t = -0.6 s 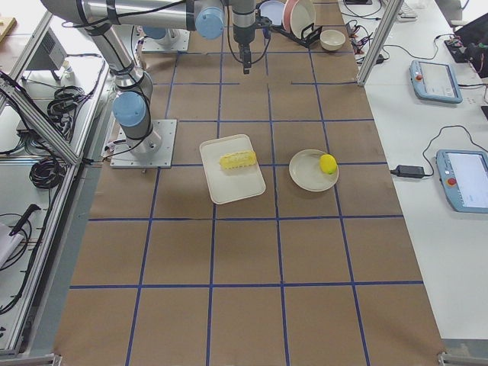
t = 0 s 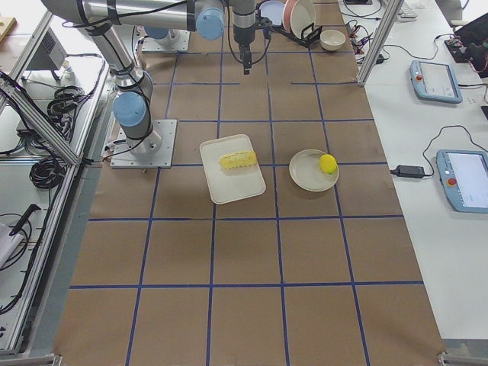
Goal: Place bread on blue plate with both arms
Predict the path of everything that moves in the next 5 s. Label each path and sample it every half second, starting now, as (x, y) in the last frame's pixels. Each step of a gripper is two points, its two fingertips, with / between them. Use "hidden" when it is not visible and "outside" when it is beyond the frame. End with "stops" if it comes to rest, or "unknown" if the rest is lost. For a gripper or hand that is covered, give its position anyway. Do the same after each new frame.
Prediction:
yellow ridged bread: (238, 160) (238, 160) (238, 160) (238, 160) (238, 160) (240, 155) (241, 136) (239, 97) (230, 76) (233, 73) (237, 71)
blue plate: (273, 13) (273, 13) (273, 13) (273, 13) (273, 13) (273, 12) (273, 8) (270, 3) (262, 4) (264, 24) (265, 44)
left gripper: (247, 75)/(247, 70) (250, 101)/(249, 96) (252, 128)/(252, 122) (251, 147)/(250, 141) (249, 165)/(248, 158) (249, 158)/(248, 152) (249, 138)/(249, 133) (245, 101)/(246, 95) (236, 80)/(238, 75) (240, 77)/(241, 72) (243, 74)/(244, 68)

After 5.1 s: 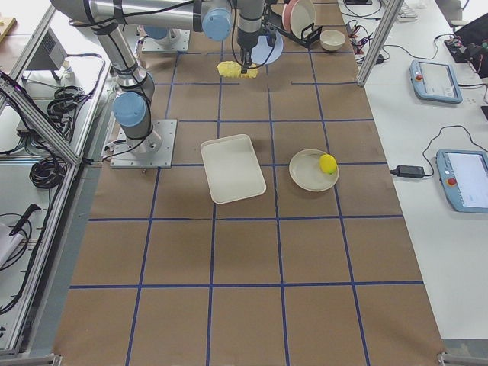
yellow ridged bread: (237, 70) (241, 70) (245, 70) (249, 70) (256, 74) (264, 79) (267, 80) stops
blue plate: (265, 47) (265, 59) (264, 72) (264, 82) stops
left gripper: (244, 73)/(245, 68) (248, 73)/(249, 68) (252, 73)/(252, 67) (256, 73)/(257, 68) (265, 77)/(265, 72) (274, 82)/(273, 76) (272, 83)/(270, 77) (264, 83)/(263, 78) (258, 80)/(257, 75) (254, 73)/(254, 68) (252, 69)/(252, 63)

